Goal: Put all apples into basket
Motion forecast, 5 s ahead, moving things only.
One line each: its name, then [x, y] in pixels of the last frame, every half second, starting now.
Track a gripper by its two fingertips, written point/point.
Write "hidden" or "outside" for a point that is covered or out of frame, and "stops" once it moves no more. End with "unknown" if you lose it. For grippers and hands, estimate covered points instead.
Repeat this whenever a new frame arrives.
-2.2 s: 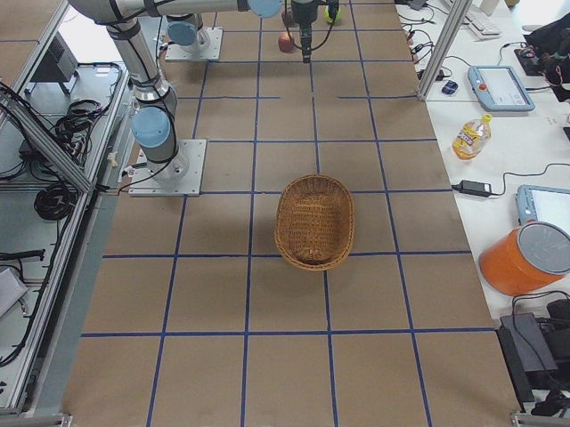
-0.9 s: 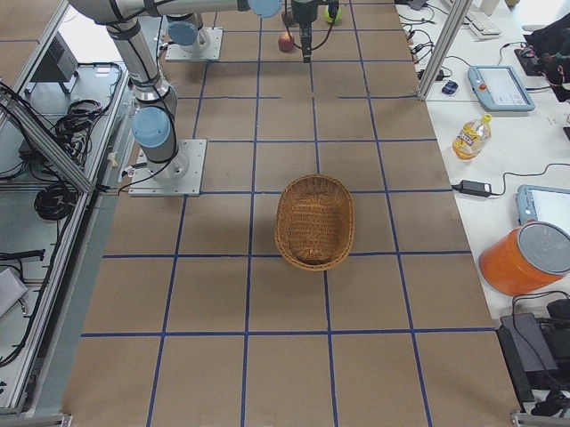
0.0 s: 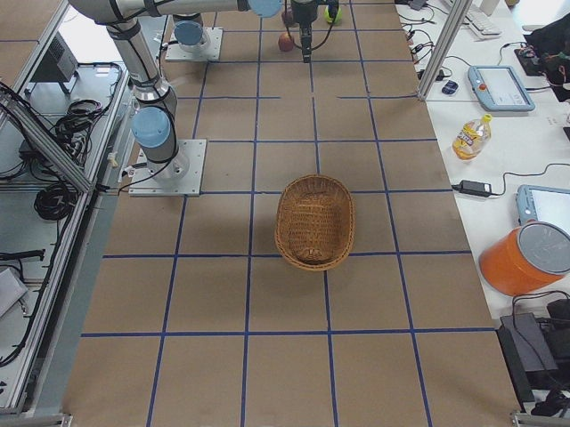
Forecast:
red apple: [286, 42] [286, 42] [286, 42] [286, 42] [290, 49] [298, 65] [307, 80] [313, 89] [316, 92] stops
robot's left gripper: [292, 8]/[293, 18] [290, 16]/[291, 26] [287, 26]/[288, 36] [284, 33]/[285, 44] [286, 35]/[287, 45] [299, 47]/[304, 56] [306, 73]/[313, 81] [308, 84]/[315, 94] [316, 49]/[321, 61] [310, 5]/[313, 17] outside/[299, 8]
robot's right gripper: [307, 45]/[307, 62] [307, 45]/[307, 62] [306, 45]/[307, 62] [306, 45]/[307, 62] [306, 45]/[307, 62] [306, 45]/[307, 62] [306, 45]/[307, 63] [306, 46]/[306, 64] [307, 47]/[308, 64] [314, 52]/[314, 69] [324, 63]/[324, 79]

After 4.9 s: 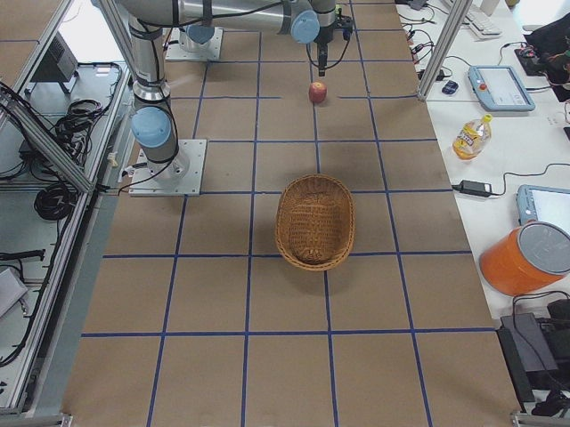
red apple: [317, 92] [317, 92] [317, 92] [317, 92] [325, 101] [333, 111] [334, 160] [331, 183] [326, 197] [322, 212] [315, 210]
dark purple apple: hidden hidden hidden [290, 17] [294, 21] [298, 24] [314, 46] [318, 61] [320, 73] [321, 86] [322, 88]
robot's left gripper: outside/[302, 7] [293, 4]/[294, 12] [290, 10]/[292, 19] [290, 11]/[291, 20] [289, 11]/[290, 18] [298, 18]/[299, 26] [314, 39]/[319, 48] [321, 65]/[327, 73] [319, 81]/[325, 91] [327, 55]/[333, 65] [330, 7]/[333, 15]
robot's right gripper: [321, 60]/[322, 76] [326, 72]/[325, 87] [323, 83]/[322, 96] [321, 85]/[320, 98] [321, 84]/[321, 96] [336, 99]/[336, 112] [339, 151]/[342, 168] [333, 200]/[338, 219] [327, 223]/[333, 244] [325, 206]/[331, 231] [332, 152]/[336, 174]

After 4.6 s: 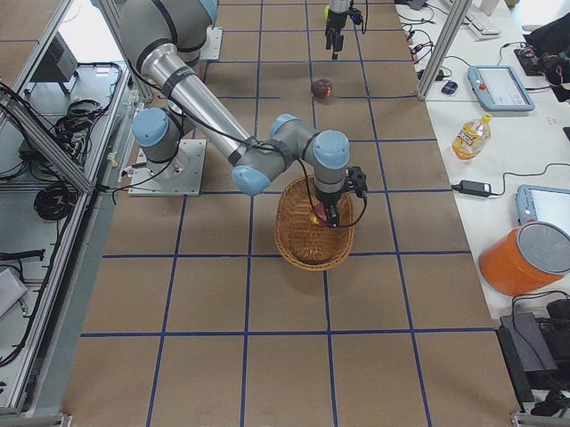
red apple: [322, 214] [314, 210] [306, 205] stops
dark purple apple: [322, 88] [322, 88] [322, 88] [322, 88] [322, 88] [323, 89] [327, 92] [331, 95] [332, 121] [330, 176] [328, 203]
green apple: [332, 13] [332, 13] [332, 13] hidden hidden hidden hidden hidden hidden [324, 85] [324, 86]
robot's left gripper: [328, 46]/[334, 56] [330, 2]/[332, 10] outside/[334, 5] [335, 1]/[332, 11] [333, 7]/[331, 16] [332, 9]/[330, 17] [337, 4]/[336, 12] [338, 19]/[339, 26] [338, 50]/[341, 59] [323, 75]/[326, 84] [321, 79]/[325, 91]
robot's right gripper: [325, 198]/[331, 223] [333, 143]/[336, 165] [335, 96]/[332, 114] [343, 71]/[337, 87] [336, 74]/[332, 89] [329, 83]/[324, 97] [325, 85]/[321, 98] [331, 80]/[328, 93] [335, 116]/[337, 132] [333, 176]/[339, 195] [321, 202]/[327, 222]

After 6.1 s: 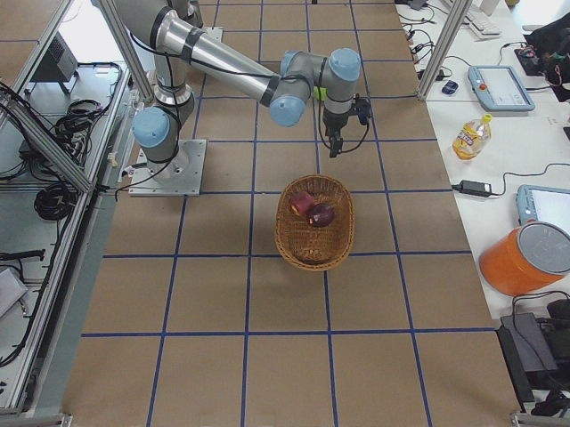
green apple: [323, 90] [323, 90] [323, 90] [323, 90] [324, 89] [326, 86] [328, 84] [334, 110] [333, 160] [330, 215] [321, 244]
robot's left gripper: outside/[315, 4] outside outside outside outside outside outside outside outside stops
robot's right gripper: [329, 137]/[333, 157] [332, 89]/[331, 105] [330, 69]/[328, 85] [324, 75]/[323, 90] [325, 81]/[324, 96] [324, 85]/[324, 98] [328, 80]/[327, 92] [336, 102]/[337, 116] [335, 153]/[338, 170] [329, 208]/[334, 227] [322, 206]/[328, 232]

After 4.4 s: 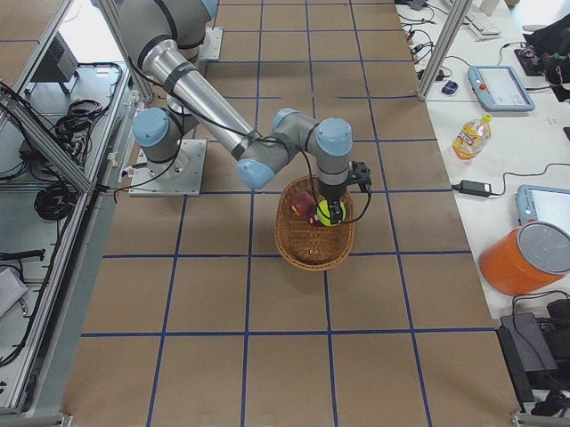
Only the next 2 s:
green apple: [330, 212] [322, 241] [319, 251] stops
robot's right gripper: [330, 205]/[335, 224] [323, 209]/[329, 234] [319, 160]/[322, 185] [314, 92]/[313, 114] [310, 52]/[305, 70]

